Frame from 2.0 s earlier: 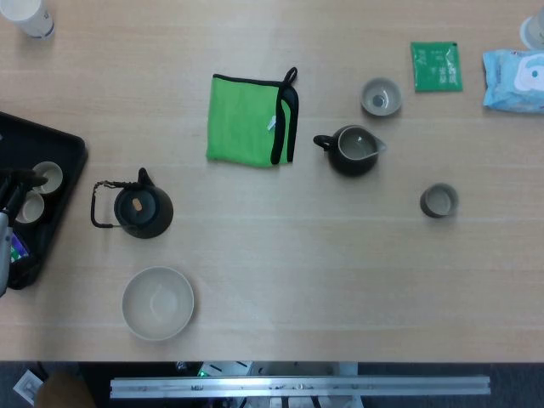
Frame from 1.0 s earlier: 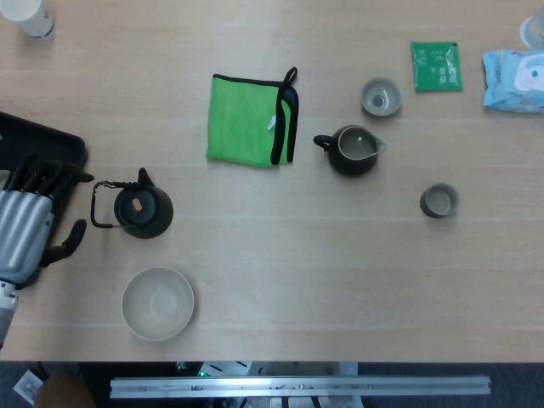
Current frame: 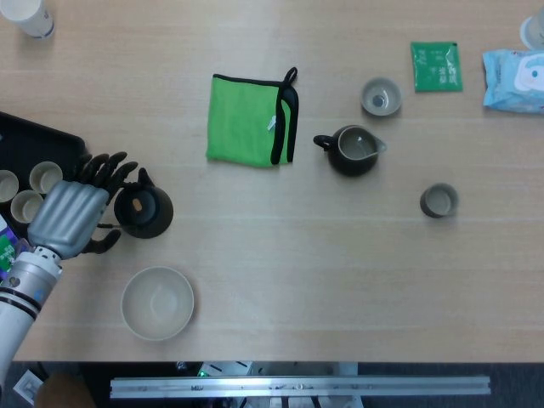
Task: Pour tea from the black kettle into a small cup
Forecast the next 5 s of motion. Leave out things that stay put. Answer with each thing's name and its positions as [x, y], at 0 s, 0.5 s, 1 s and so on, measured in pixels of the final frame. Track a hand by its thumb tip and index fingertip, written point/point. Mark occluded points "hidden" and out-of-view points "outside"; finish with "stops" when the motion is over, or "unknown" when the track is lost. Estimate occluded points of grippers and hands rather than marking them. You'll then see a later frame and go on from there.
black kettle: [140, 207] [140, 207] [139, 206] [130, 197] [129, 196] [129, 196] [129, 196] [131, 198] [137, 206] stops
left robot hand: [117, 232]/[136, 164] [128, 233]/[144, 166] [112, 225]/[129, 159] [95, 202]/[108, 134] [92, 207]/[98, 132] [131, 176]/[111, 130] [140, 164]/[114, 133] [155, 174]/[130, 141] [177, 203]/[161, 160] [170, 241]/[167, 180] [141, 247]/[162, 175]

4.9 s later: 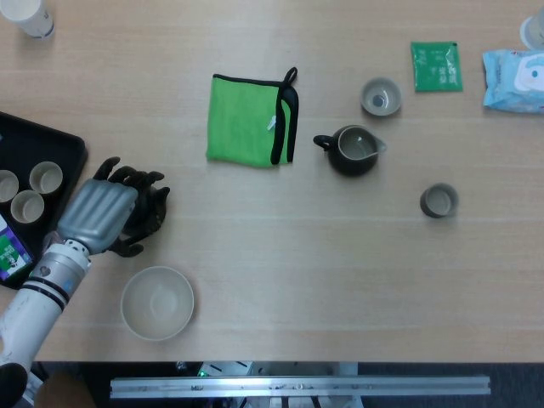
black kettle: [139, 210] [139, 210] [134, 193] [132, 183] stops
left robot hand: [142, 247]/[162, 177] [137, 244]/[157, 166] [119, 228]/[135, 149] [105, 219]/[119, 139] [115, 230]/[126, 164] [115, 239]/[123, 182] [113, 244]/[119, 188] [117, 245]/[123, 191] [122, 247]/[130, 197] [123, 251]/[131, 203] [120, 255]/[129, 209]

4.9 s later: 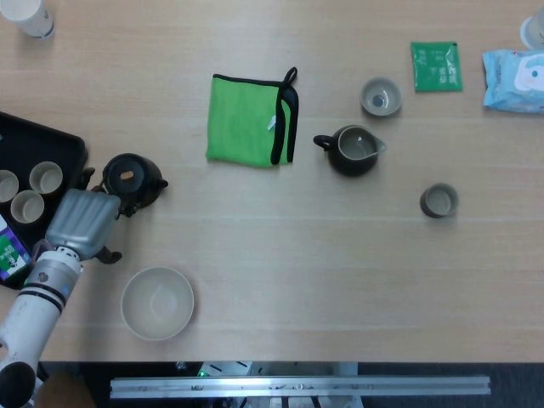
black kettle: [133, 183] [133, 184] [131, 191] [129, 203] [125, 215] [107, 202] [95, 192] [95, 189] [88, 183] [91, 183] [100, 187]
left robot hand: [121, 255]/[129, 208] [119, 256]/[127, 212] [124, 249]/[125, 208] [135, 235]/[125, 203] [149, 207]/[122, 194] [137, 185]/[103, 180] [122, 171]/[91, 170] [110, 164]/[89, 167] [106, 167]/[90, 169] [109, 169]/[94, 170] [115, 172]/[99, 172]
right robot hand: outside outside outside outside outside outside outside outside outside [541, 230]/[535, 177] [511, 219]/[499, 167]

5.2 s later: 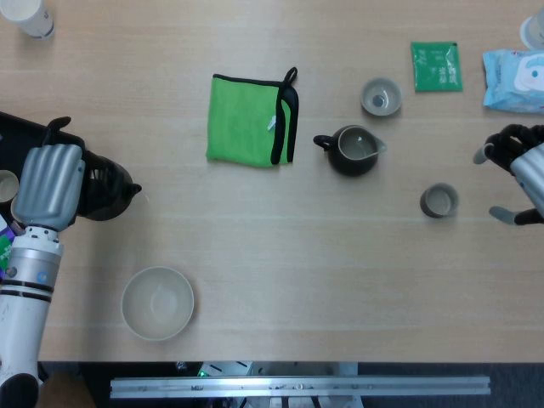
black kettle: [104, 189] [112, 193] [115, 197] [120, 203] [121, 205] [118, 205] [116, 205] [118, 205] [120, 207] stops
small dark grey cup: [439, 201] [439, 201] [439, 201] [439, 201] [439, 201] [439, 201] [427, 203] [384, 209] [324, 214] [289, 216] [276, 212]
left robot hand: [117, 173]/[101, 173] [123, 175]/[108, 178] [124, 179]/[110, 183] [130, 184]/[116, 190] [132, 186]/[117, 192] [128, 187]/[113, 191] [126, 186]/[111, 190] [128, 186]/[112, 191] [130, 188]/[114, 193] [132, 190]/[115, 195] [129, 193]/[112, 198]
right robot hand: [491, 211]/[476, 161] [459, 200]/[438, 149] [452, 208]/[426, 157] [472, 222]/[448, 171] [469, 226]/[446, 179] [457, 221]/[436, 179] [440, 217]/[422, 181] [397, 221]/[379, 186] [339, 225]/[316, 190] [305, 227]/[276, 193] [291, 224]/[262, 190]

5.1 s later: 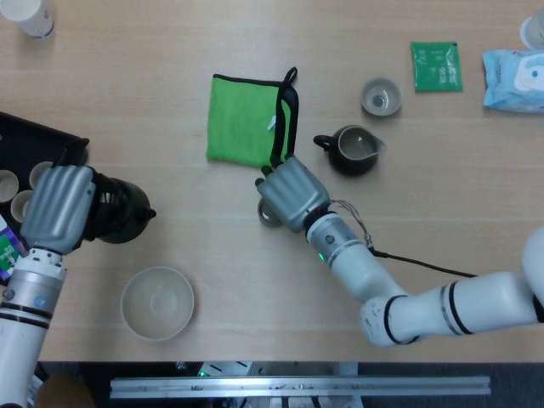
black kettle: [120, 211] [123, 212] [125, 213] [128, 213] [142, 212] [169, 207] [185, 200] [195, 197] [209, 196] [218, 193] [225, 187]
left robot hand: [128, 194]/[110, 198] [130, 195]/[113, 200] [133, 195]/[116, 200] [137, 196]/[120, 201] [150, 193]/[135, 197] [184, 190]/[172, 193] [203, 186]/[193, 189] [217, 187]/[206, 188] [233, 188]/[220, 189] [244, 184]/[231, 185] [252, 179]/[239, 179]
right robot hand: [289, 223]/[260, 189] [288, 221]/[258, 187] [294, 219]/[259, 178] [302, 215]/[259, 162] [382, 175]/[341, 111] [458, 185]/[421, 116] [489, 211]/[455, 142] [511, 220]/[484, 148] [531, 225]/[512, 150] [539, 229]/[524, 154] [542, 230]/[531, 153]

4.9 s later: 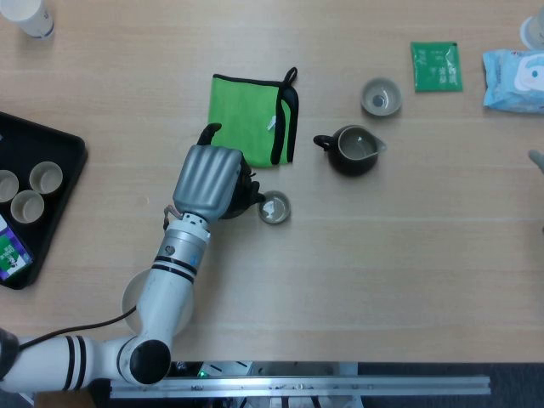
black kettle: [224, 188] [226, 185] [227, 186] [230, 186] [232, 187] [232, 186] [232, 185] [235, 188] [242, 198] [234, 196] [206, 193]
left robot hand: [251, 179]/[238, 179] [255, 180]/[242, 179] [259, 187]/[245, 185] [262, 192]/[248, 189] [263, 194]/[249, 191] [264, 194]/[250, 191] [265, 194]/[251, 190] [267, 196]/[253, 191] [269, 195]/[255, 192] [254, 184]/[241, 185] [221, 181]/[208, 182]
right robot hand: [542, 229]/[530, 153] [542, 230]/[535, 153] [542, 230]/[538, 153] [542, 230]/[540, 152] [542, 230]/[541, 153] outside outside outside outside outside outside

